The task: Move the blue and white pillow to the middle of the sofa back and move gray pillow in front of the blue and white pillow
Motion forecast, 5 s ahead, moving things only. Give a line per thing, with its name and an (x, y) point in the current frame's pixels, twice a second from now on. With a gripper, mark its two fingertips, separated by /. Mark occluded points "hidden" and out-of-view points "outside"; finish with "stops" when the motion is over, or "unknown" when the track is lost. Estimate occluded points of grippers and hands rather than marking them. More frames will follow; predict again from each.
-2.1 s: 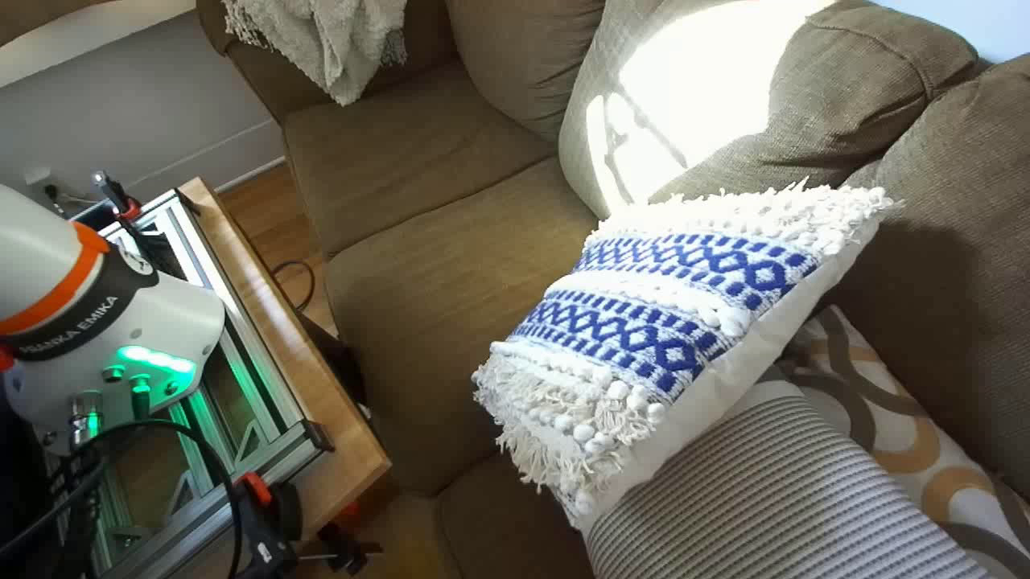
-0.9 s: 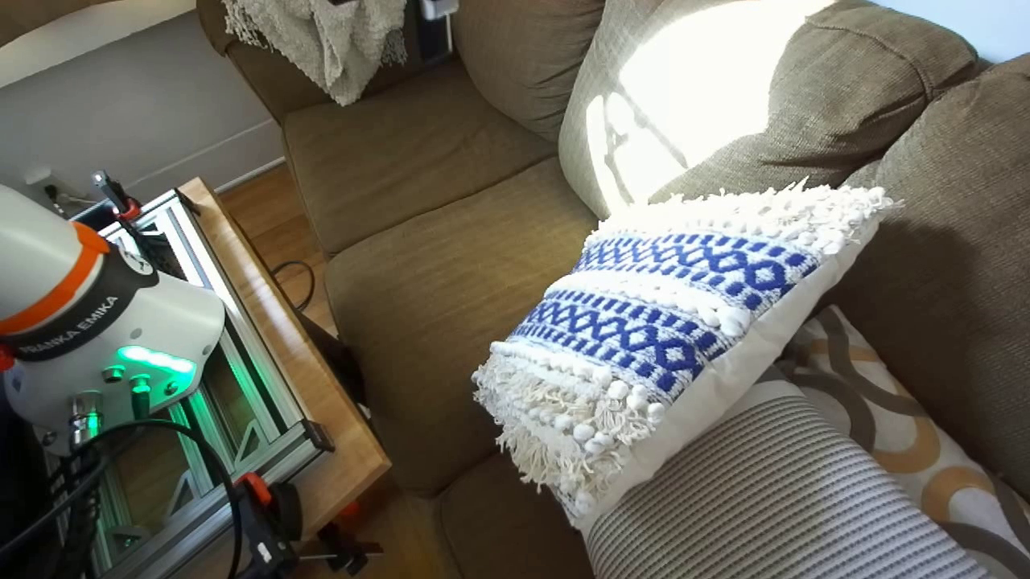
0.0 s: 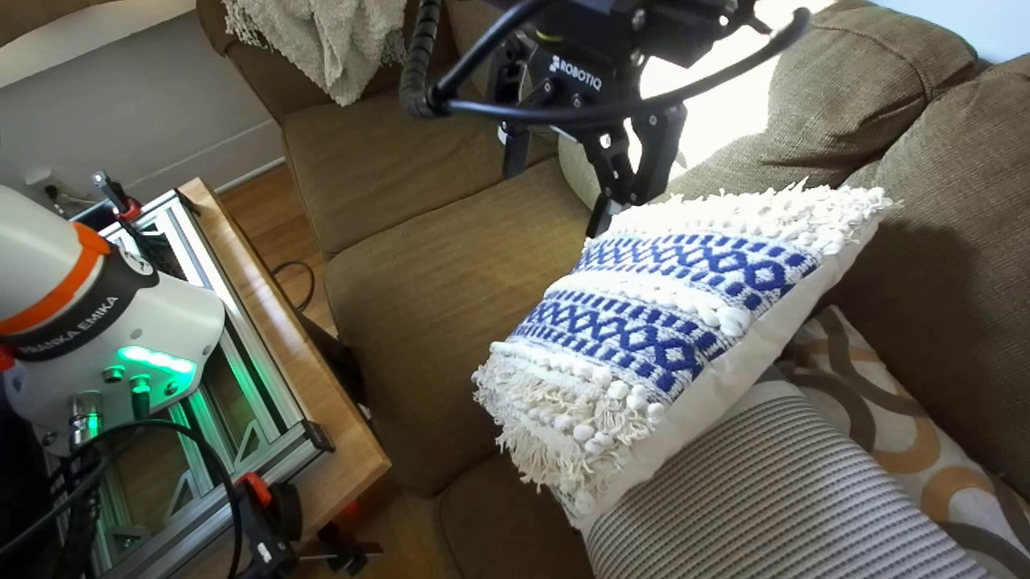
blue and white fringed pillow: (673, 335) (673, 335) (673, 335) (673, 335) (673, 335) (672, 335) (666, 327) (653, 308) (633, 280) (622, 255) (611, 231)
gripper: (595, 234)/(517, 180) (605, 251)/(527, 194) (682, 317)/(598, 259) (728, 348)/(643, 292) (752, 366)/(668, 312) (755, 344)/(682, 291) (732, 336)/(693, 304) (692, 280)/(678, 270) (668, 227)/(654, 221) (651, 176)/(637, 174) (633, 130)/(617, 130)

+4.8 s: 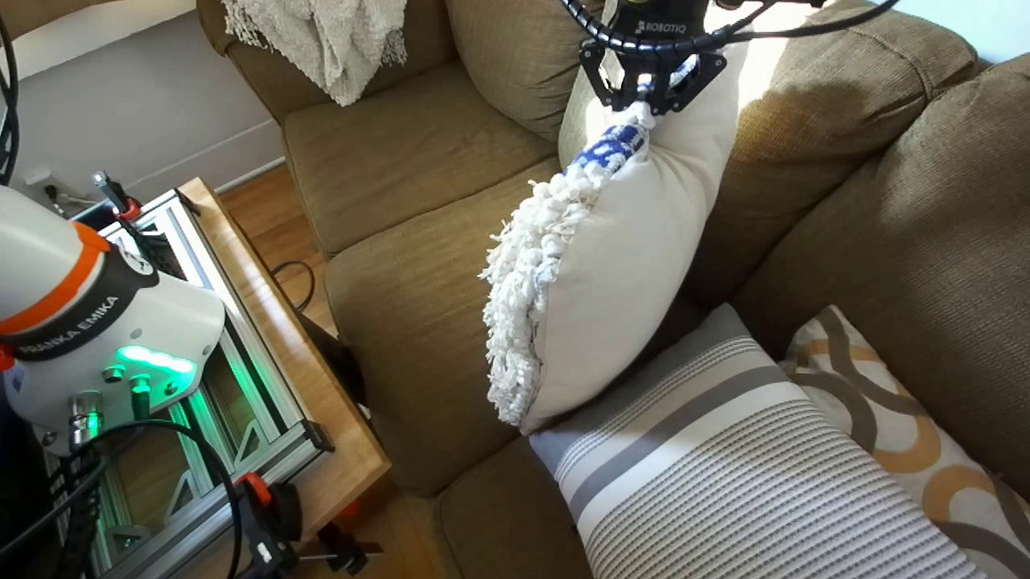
blue and white fringed pillow: (613, 235) (612, 225) (673, 228) (672, 229) (671, 231) (669, 232) (667, 233) (659, 219) (647, 193) (635, 161) (623, 148)
gripper: (640, 146)/(625, 145) (621, 117)/(606, 118) (623, 98)/(607, 100) (683, 55)/(636, 72) (767, 40)/(687, 86) (755, 98)/(681, 130) (715, 148)/(665, 162) (686, 131)/(674, 135) (649, 96)/(640, 99) (619, 42)/(611, 47) (612, 29)/(605, 33)

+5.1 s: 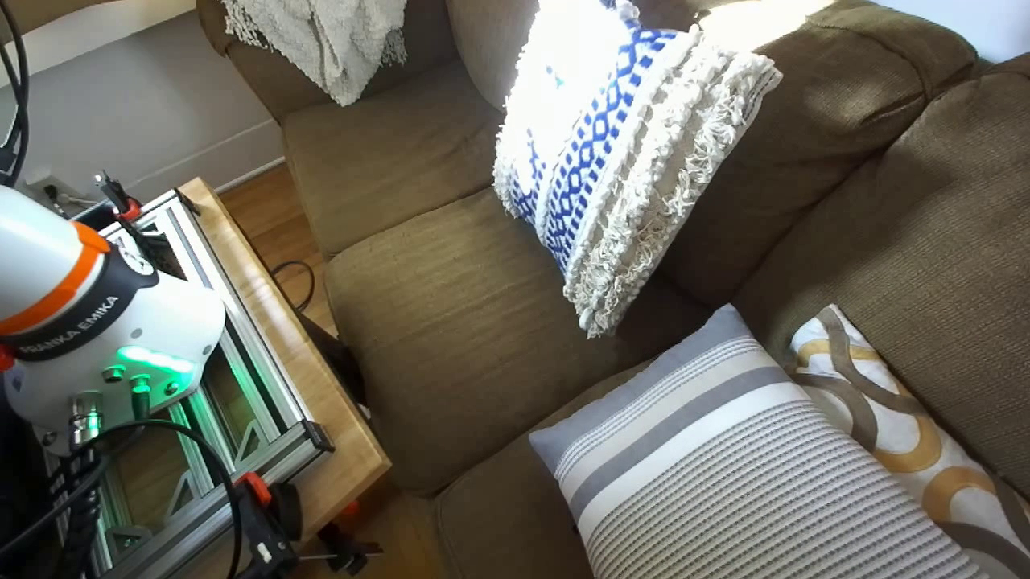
gripper: (612, 30)/(605, 33) (633, 20)/(610, 31) outside outside/(633, 23) outside/(640, 20) (774, 55)/(677, 60) (770, 139)/(687, 114) (764, 166)/(689, 132) (777, 201)/(713, 150) (774, 305)/(746, 230) (760, 354)/(770, 279)

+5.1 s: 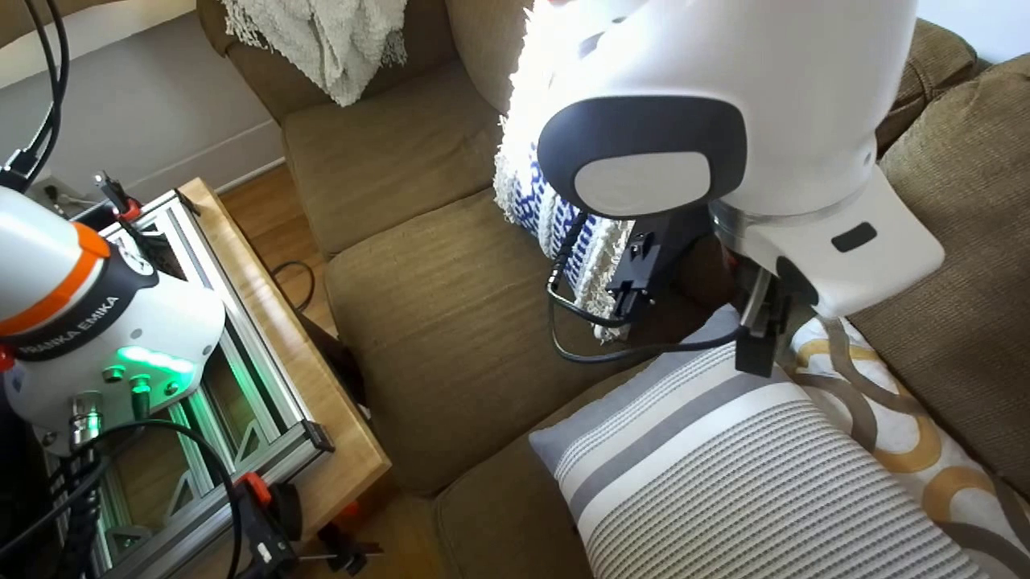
gripper: (759, 363)/(774, 288) (734, 427)/(781, 365) (737, 439)/(786, 383) (750, 455)/(794, 397) (755, 459)/(782, 421) (782, 426)/(785, 422) (792, 411)/(803, 397) (744, 370)/(776, 326) (713, 405)/(745, 350) (767, 472)/(788, 407) (781, 484)/(805, 422)

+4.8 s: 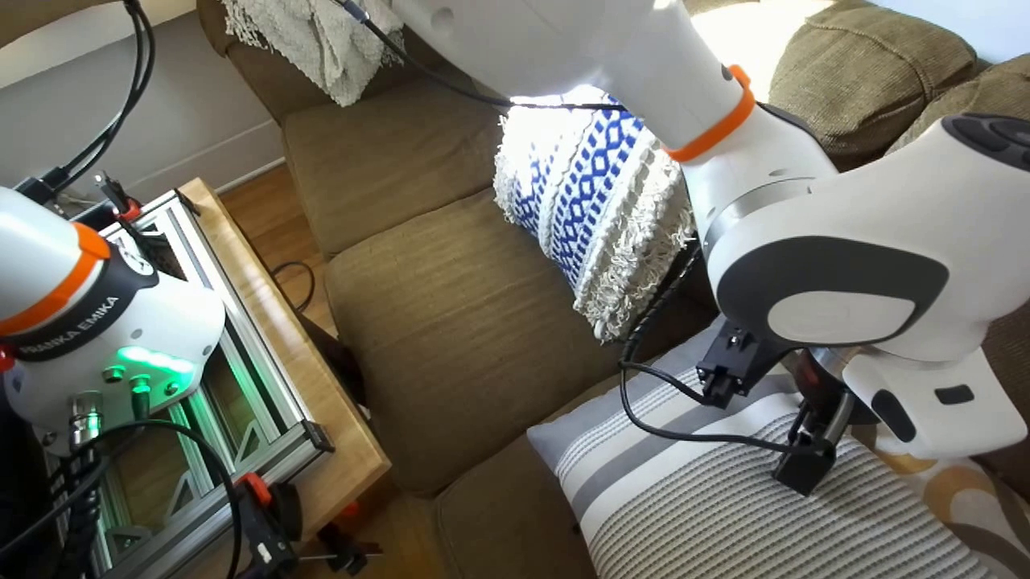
gray striped pillow: (777, 511) (777, 516) (777, 513) (774, 509) (762, 501) (743, 487) (723, 470) (709, 459) (700, 450) (691, 441) (681, 440)
gripper: (785, 482)/(808, 417) (771, 486)/(792, 432) (793, 445)/(800, 427) (801, 402)/(802, 401) (771, 389)/(771, 388) (718, 350)/(719, 350) (676, 327)/(676, 326) (653, 302)/(653, 301) (646, 272)/(647, 271) (631, 259)/(632, 259) (602, 265)/(603, 264)

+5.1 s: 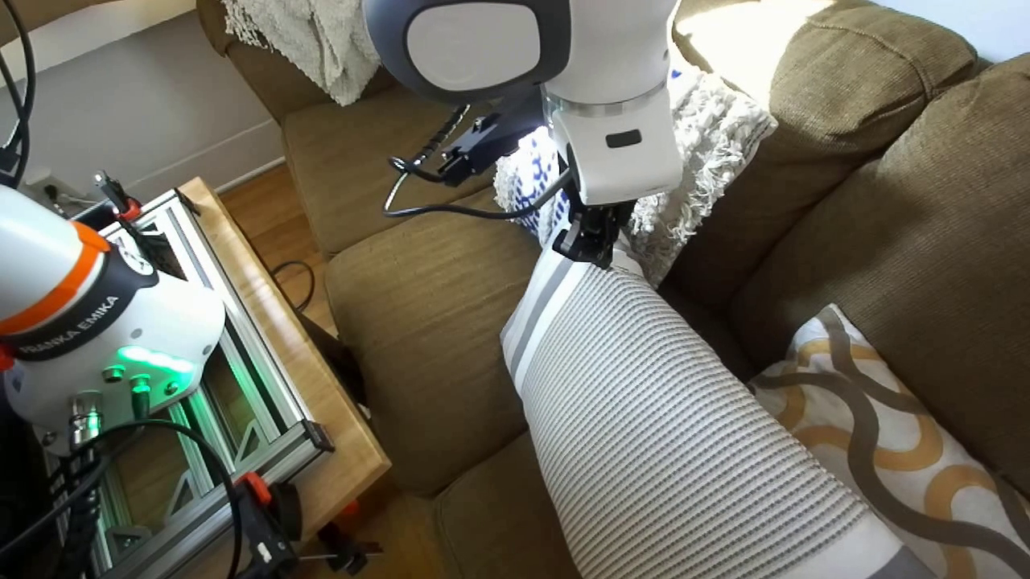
gray striped pillow: (679, 441) (659, 419) (649, 405) (641, 391) (630, 375) (604, 339) (577, 318) (566, 306) stops
gripper: (600, 264)/(601, 263) (597, 237)/(597, 236) (588, 216)/(589, 216) (583, 209)/(583, 208) (578, 193)/(578, 193) (551, 148)/(551, 148) (539, 138)/(539, 138) (526, 136)/(526, 136) (540, 132)/(540, 131) (549, 131)/(548, 130) (584, 91)/(574, 76)

